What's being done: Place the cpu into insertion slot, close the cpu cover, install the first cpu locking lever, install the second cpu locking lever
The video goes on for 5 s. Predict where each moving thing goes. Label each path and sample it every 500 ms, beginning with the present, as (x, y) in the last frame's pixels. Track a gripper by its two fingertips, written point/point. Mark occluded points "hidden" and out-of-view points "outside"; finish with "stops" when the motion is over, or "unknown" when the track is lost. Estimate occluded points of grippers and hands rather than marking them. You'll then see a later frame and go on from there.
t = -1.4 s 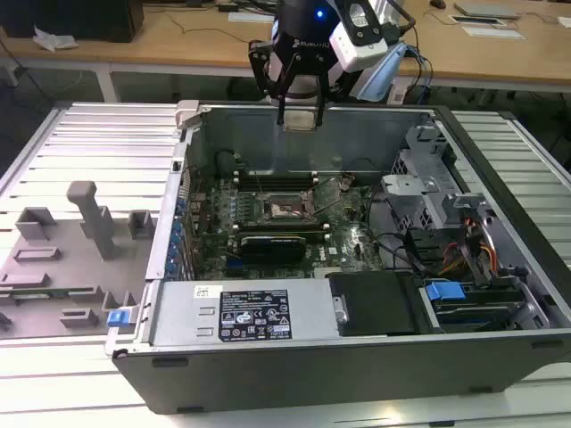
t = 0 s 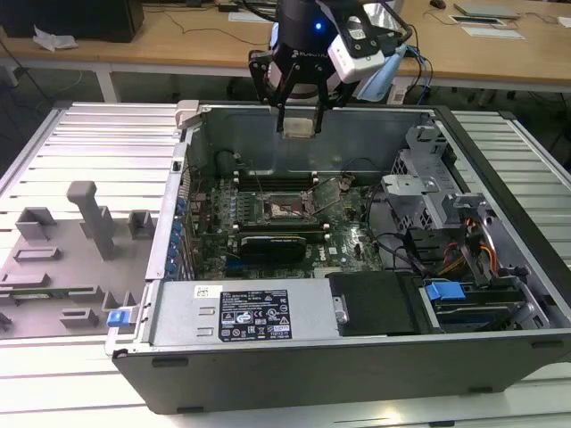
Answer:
square silver CPU chip: (298, 129) (298, 133) (297, 137) (297, 140) (297, 144) (296, 150) (296, 155) (296, 160) (294, 165) (293, 170) (292, 173)
gripper: (313, 129)/(282, 128) (313, 134)/(282, 132) (312, 138)/(282, 136) (312, 142)/(282, 140) (311, 146)/(281, 145) (311, 151)/(281, 150) (310, 156)/(281, 155) (310, 160)/(281, 159) (309, 165)/(280, 165) (306, 170)/(278, 170) (306, 174)/(278, 174)

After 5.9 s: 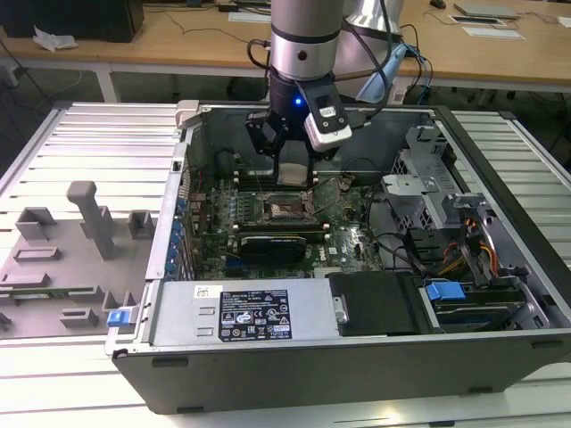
gripper: (307, 176)/(279, 173) (307, 178)/(280, 173) (308, 179)/(281, 173) (308, 181)/(282, 173) (309, 184)/(284, 174) (309, 185)/(286, 174) (308, 187)/(288, 174) (308, 189)/(289, 174) (307, 191)/(291, 175) stops

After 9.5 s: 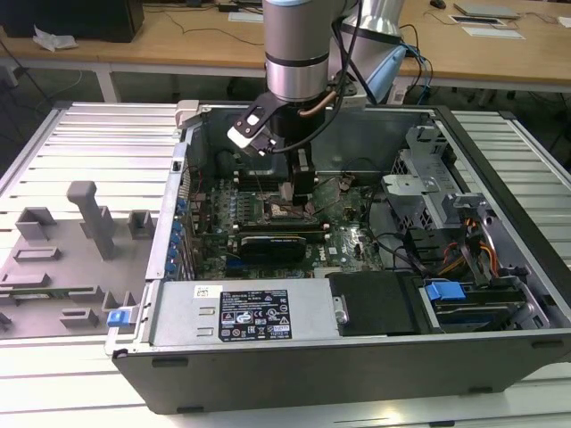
square silver CPU chip: (295, 193) (295, 193) (295, 194) (295, 194) (294, 194) (294, 195) (294, 196) (291, 199) (289, 201) stops
gripper: (299, 203)/(295, 185) (299, 203)/(295, 185) (298, 204)/(295, 186) (298, 204)/(294, 186) (298, 204)/(294, 187) (297, 205)/(294, 187) (296, 206)/(292, 188) (292, 209)/(288, 191) (290, 210)/(288, 193) stops

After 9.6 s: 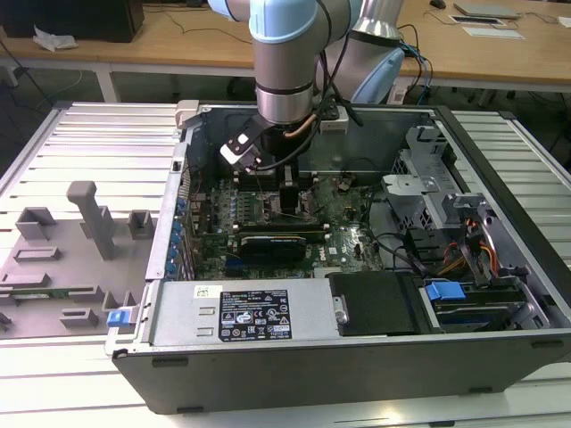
gripper: (289, 215)/(287, 195) (289, 213)/(287, 192) (289, 212)/(287, 191) (289, 210)/(288, 195) (288, 204)/(288, 201) (288, 202)/(288, 202) (288, 202)/(288, 202) (288, 200)/(288, 200) (288, 198)/(288, 198) (289, 194)/(289, 194) (289, 190)/(289, 190)

